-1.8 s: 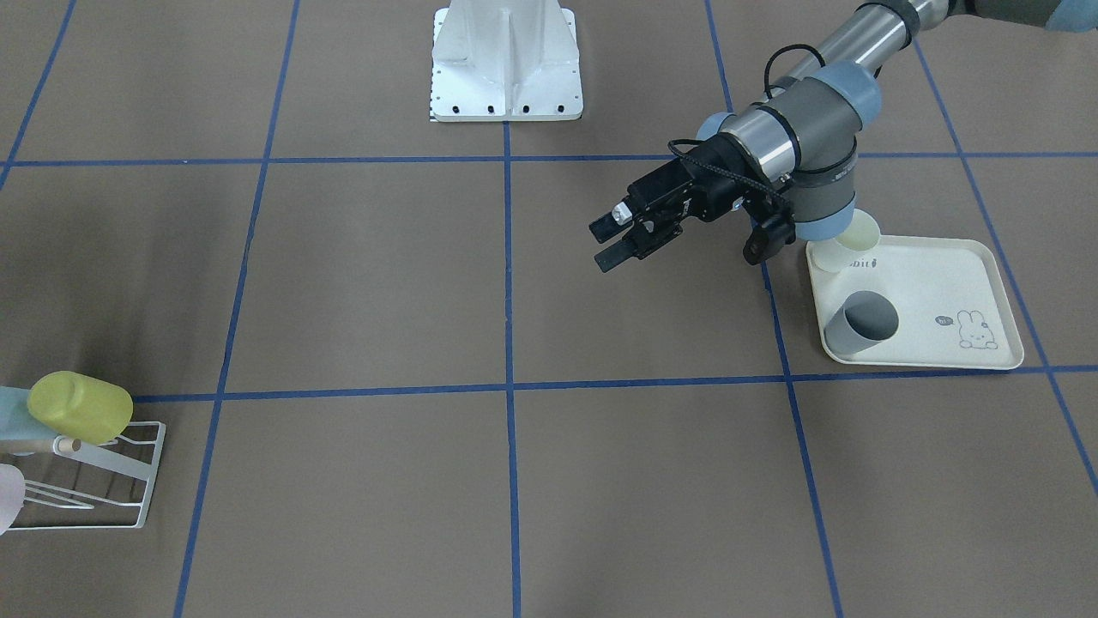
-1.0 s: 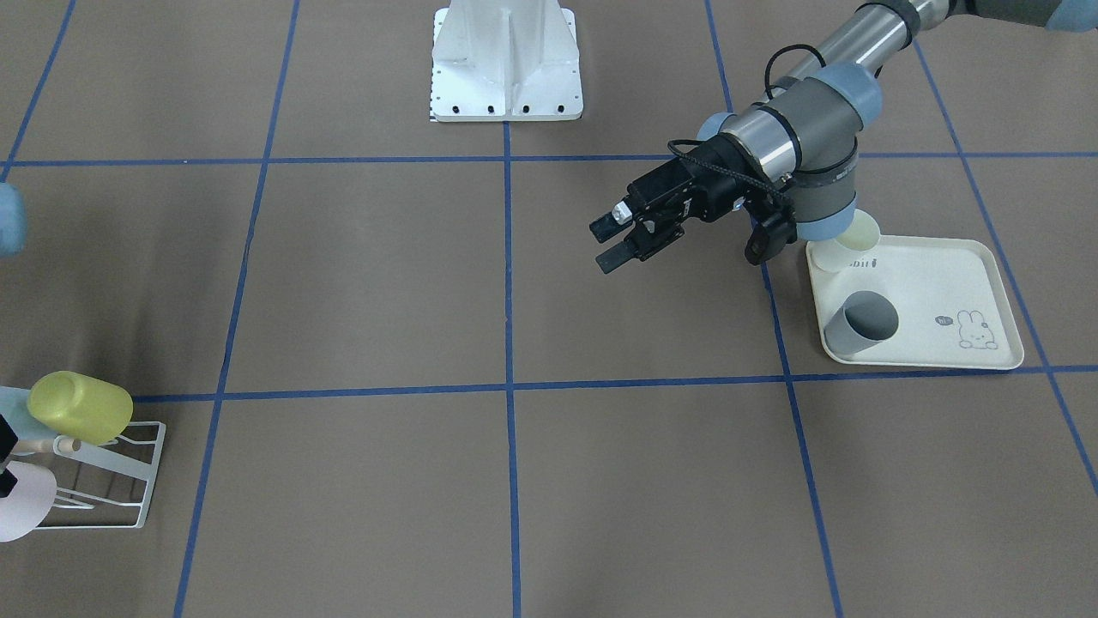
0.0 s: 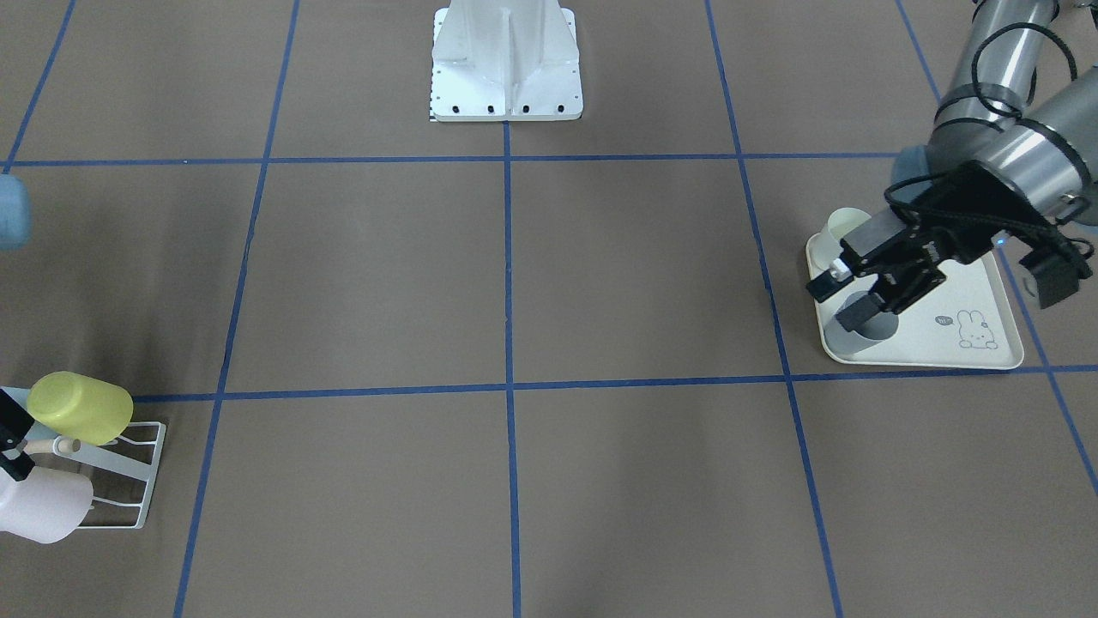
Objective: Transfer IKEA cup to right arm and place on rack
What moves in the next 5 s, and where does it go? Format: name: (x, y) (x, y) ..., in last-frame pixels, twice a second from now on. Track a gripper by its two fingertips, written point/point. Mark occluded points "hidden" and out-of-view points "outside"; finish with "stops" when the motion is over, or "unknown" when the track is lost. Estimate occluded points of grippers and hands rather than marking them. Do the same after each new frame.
grey cup: (861, 323) (861, 323) (861, 323) (861, 323) (861, 323) (862, 321) (864, 319) (803, 308) (686, 289) (568, 270) (528, 210)
robot's left gripper: (844, 327)/(816, 298) (931, 328)/(891, 309) (958, 343)/(908, 334) (969, 347)/(908, 338) (942, 333)/(882, 323) (911, 331)/(869, 324) (892, 324)/(890, 324) (918, 307)/(917, 307) (769, 302)/(767, 302) (592, 271)/(591, 271) (509, 221)/(508, 220)
robot's right gripper: (23, 473)/outside (33, 439)/outside (43, 426)/outside (47, 420)/outside (48, 419)/outside (47, 418)/outside (48, 417)/outside (80, 408)/(2, 428) (175, 339)/(117, 355) (291, 220)/(265, 255) (342, 129)/(343, 177)

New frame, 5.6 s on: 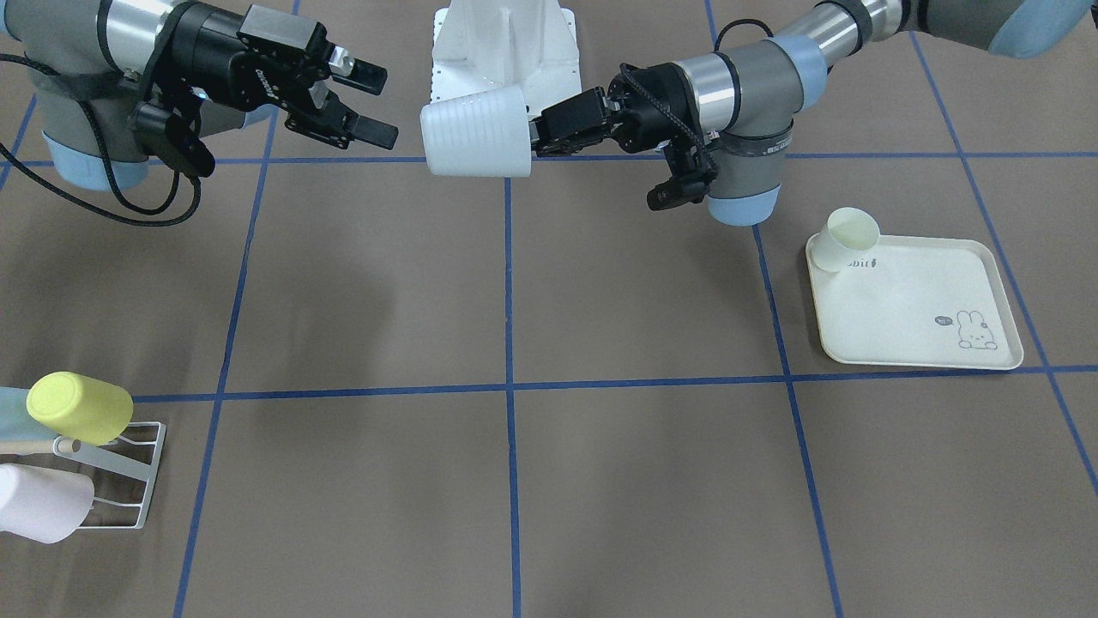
grey cup: (477, 134) (460, 119) (447, 108) (447, 108) (420, 135) (342, 212) (265, 289) (125, 373) (33, 424) hidden hidden
robot's left gripper: (491, 146)/(491, 145) (475, 125)/(475, 124) (461, 116)/(461, 115) (460, 119)/(460, 118) (475, 141)/(484, 115) (545, 213)/(551, 182) (623, 286)/(611, 260) (651, 306)/(633, 285) stops
robot's right gripper: (386, 88)/(395, 140) (405, 87)/(412, 138) (417, 85)/(422, 135) (429, 94)/(431, 131) (426, 93)/(428, 130) (360, 169)/(356, 206) (232, 294)/(210, 316) (38, 398)/outside outside outside outside

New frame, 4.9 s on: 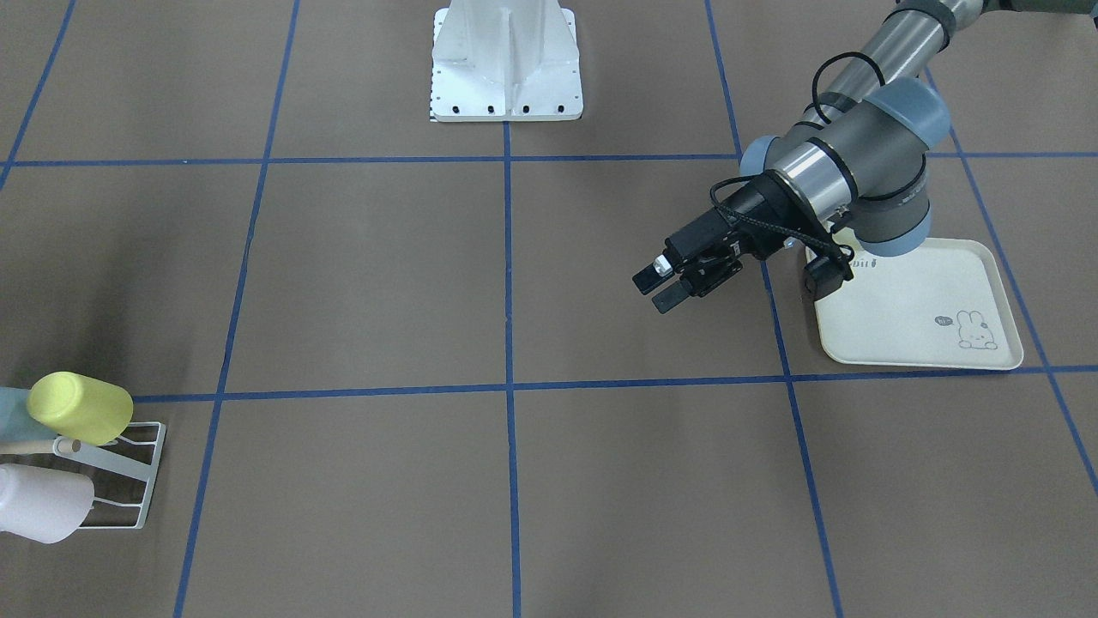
robot's left gripper: (653, 308)/(636, 288) (653, 308)/(635, 287) (654, 308)/(636, 288) (654, 309)/(637, 288) (657, 310)/(639, 290) (724, 335)/(702, 315) (863, 349)/(824, 333) (916, 308)/(876, 295) (949, 310)/(898, 294) (972, 282)/(909, 270) (915, 256)/(858, 244)
robot's right gripper: outside outside outside outside outside outside (15, 464)/outside (80, 438)/outside (91, 429)/(11, 429) (92, 421)/(12, 421) (99, 412)/(20, 414)

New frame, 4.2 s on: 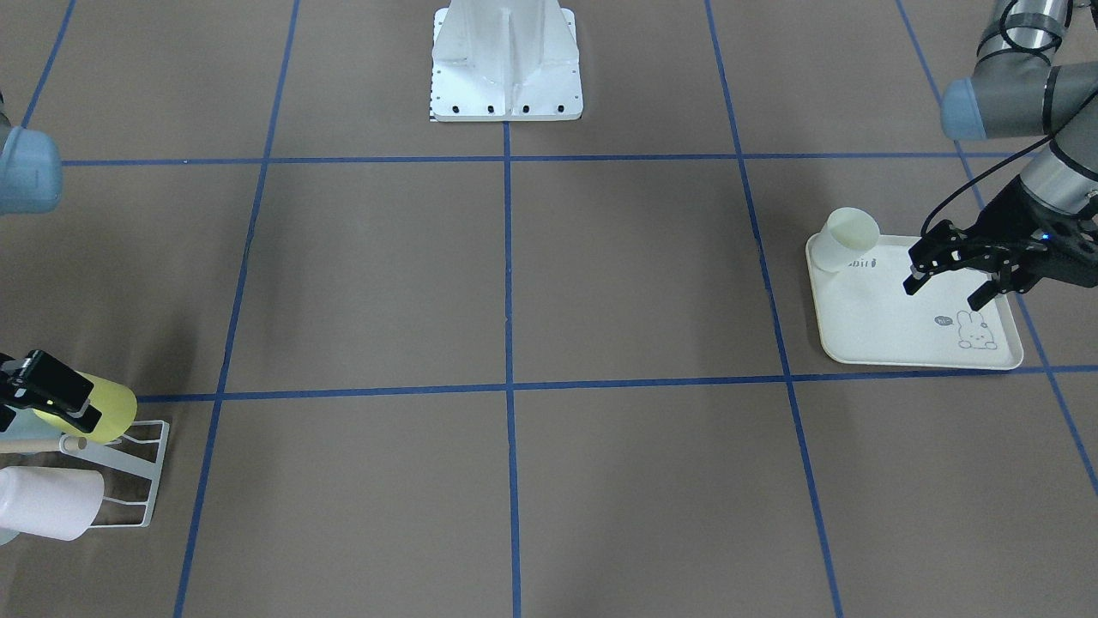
cream cup: (846, 240) (846, 240) (846, 240) (851, 237) (862, 231) (873, 225) (834, 232) (769, 247) (675, 220) (579, 192) (542, 163)
robot's left gripper: (966, 309)/(907, 294) (952, 267)/(891, 255) (901, 251)/(845, 239) (903, 242)/(848, 232) (885, 240)/(854, 234) (883, 228)/(882, 228) (891, 233)/(889, 232) (801, 246)/(800, 246) (691, 235)/(690, 234) (594, 204)/(593, 203) (560, 175)/(559, 174)
robot's right gripper: (91, 424)/(11, 424) (96, 419)/(16, 419) (100, 408)/(21, 410) (106, 401)/(28, 402) (108, 394)/(29, 397) (110, 388)/(31, 392) (128, 368)/(53, 368) (208, 309)/(141, 311) (307, 235)/(248, 248) (360, 188)/(313, 214) (384, 135)/(355, 179)

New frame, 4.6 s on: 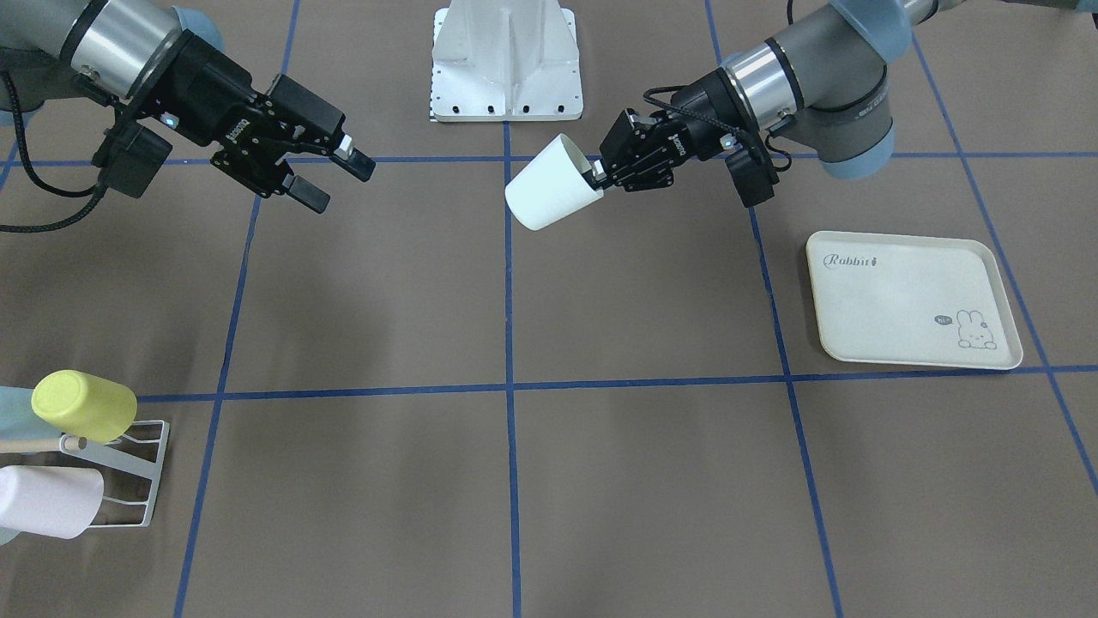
cream cup: (552, 184) (537, 154) (522, 125) (508, 96) (487, 78) (480, 69) (477, 63) (474, 57) (432, 98) (390, 141) (331, 191)
robot's left gripper: (578, 193)/(577, 192) (552, 168)/(552, 167) (515, 124)/(515, 123) (512, 99)/(512, 98) (492, 81)/(493, 80) (483, 71)/(484, 71) (480, 65)/(481, 64) (480, 64)/(481, 63) (492, 80)/(511, 63) (534, 120)/(561, 101) (617, 229)/(639, 200)
robot's right gripper: (369, 176)/(327, 206) (394, 117)/(369, 165) (434, 71)/(420, 127) (440, 47)/(433, 108) (450, 38)/(445, 100) (454, 36)/(448, 98) (457, 36)/(451, 96) (464, 42)/(460, 88) (459, 40)/(456, 87) (420, 71)/(419, 118) (325, 178)/(318, 218)

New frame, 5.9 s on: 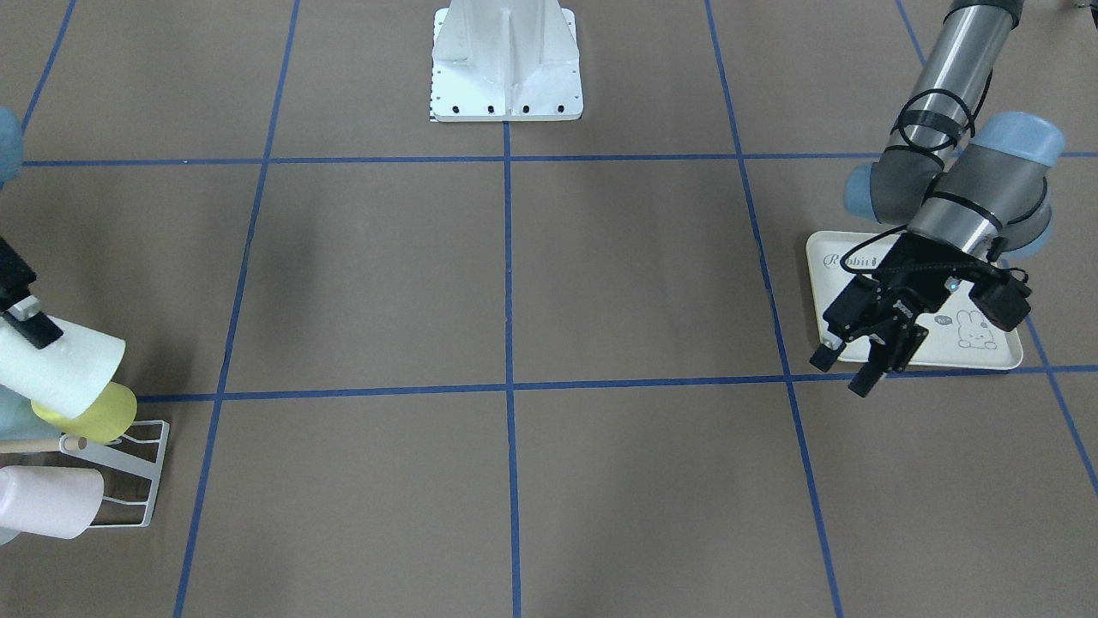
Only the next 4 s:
robot's left gripper: (844, 392)/(809, 367) (1007, 435)/(944, 421) outside/(1052, 431) outside/(1063, 404) outside/(1060, 387) stops
robot's right gripper: (51, 345)/(15, 369) outside outside outside outside outside outside outside outside

